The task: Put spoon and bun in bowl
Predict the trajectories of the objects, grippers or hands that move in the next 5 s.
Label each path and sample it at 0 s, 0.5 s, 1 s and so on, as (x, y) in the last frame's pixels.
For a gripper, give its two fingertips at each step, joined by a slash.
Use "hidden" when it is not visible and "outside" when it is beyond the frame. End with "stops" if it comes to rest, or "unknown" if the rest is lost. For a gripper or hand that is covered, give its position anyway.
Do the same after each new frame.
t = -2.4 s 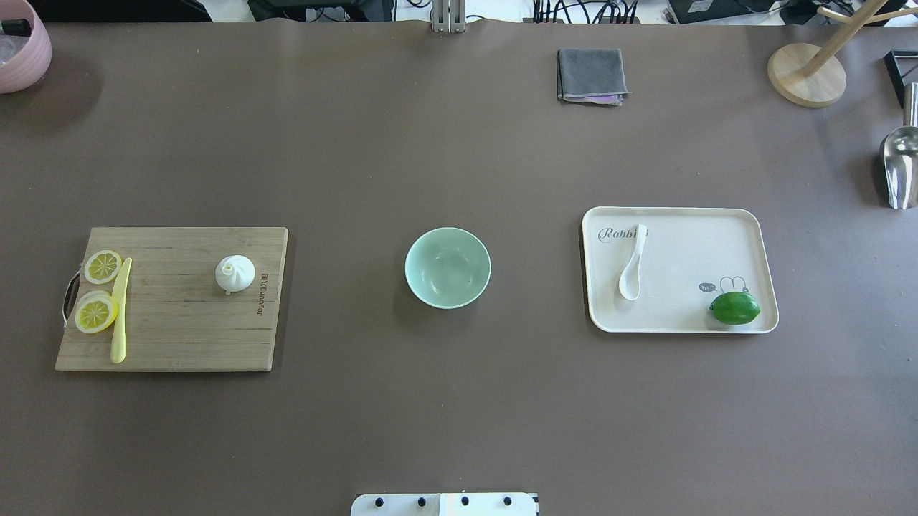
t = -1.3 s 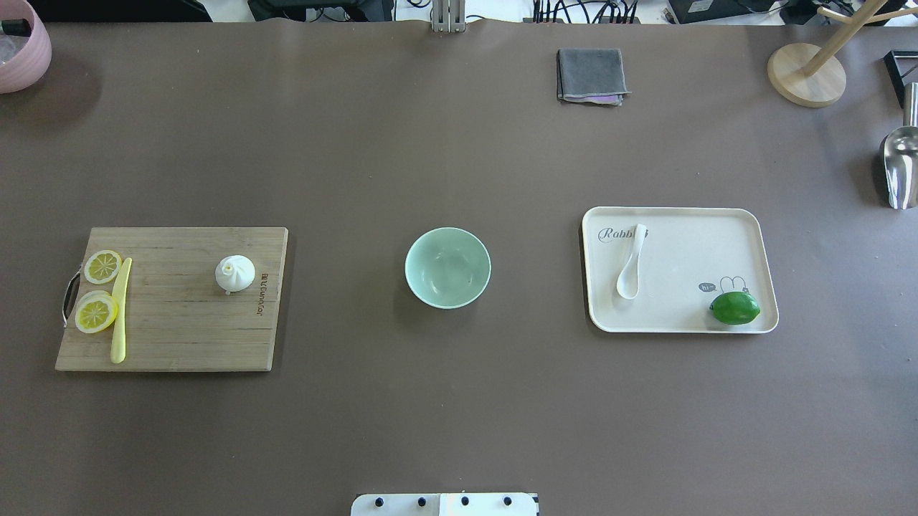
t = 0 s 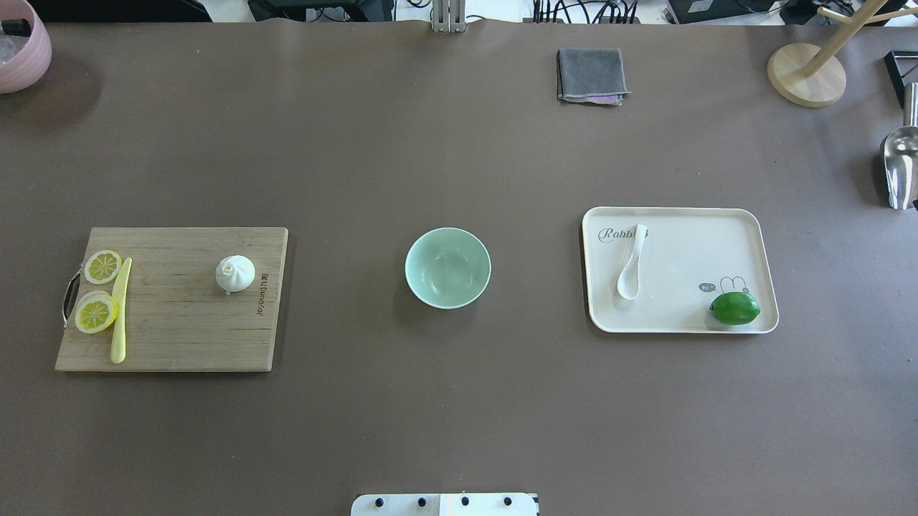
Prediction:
white ceramic spoon: (631, 265) (631, 265) (631, 265) (631, 265) (630, 264) (624, 258) (584, 242) (541, 236) (488, 252) (458, 261) (459, 261)
robot's left gripper: outside outside/(47, 199) (72, 196)/(125, 198) (120, 205)/(173, 205) (122, 205)/(176, 205) (122, 205)/(175, 206) (121, 206)/(174, 207) (121, 207)/(174, 208) (126, 208)/(179, 208) (189, 217)/(241, 215) (217, 257)/(265, 259)
robot's right gripper: outside (850, 204)/(897, 195) (718, 212)/(764, 212) (644, 242)/(685, 247) (627, 267)/(655, 271) (630, 269)/(642, 271) (623, 255)/(626, 256) (514, 240)/(517, 242) (456, 255)/(467, 259) (471, 225)/(521, 245) (550, 191)/(603, 209)

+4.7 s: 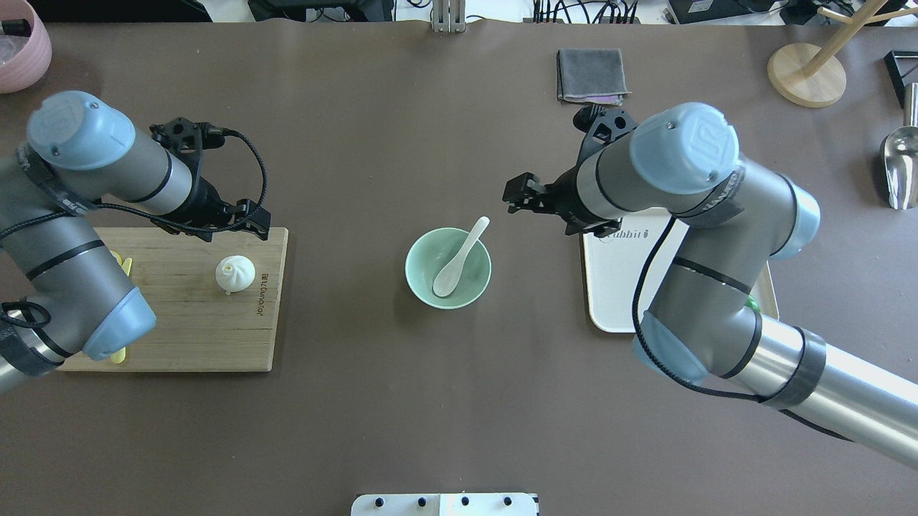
white steamed bun: (235, 272) (235, 272) (237, 271) (274, 257) (353, 248) (434, 256) (438, 278) stops
robot's left gripper: (210, 233)/(261, 232) (208, 268)/(254, 272) (222, 280)/(226, 281) (252, 269)/(252, 269) (359, 242)/(359, 242) (430, 256)/(430, 256) (378, 248)/(420, 250) (202, 182)/(253, 192) outside/(39, 151) outside outside
robot's right gripper: (512, 208)/(563, 228) (555, 189)/(608, 206) (558, 187)/(610, 205) (570, 177)/(622, 196) (644, 157)/(696, 176) (692, 148)/(744, 165) (703, 142)/(756, 160) (765, 146)/(818, 158) (866, 158)/outside outside outside

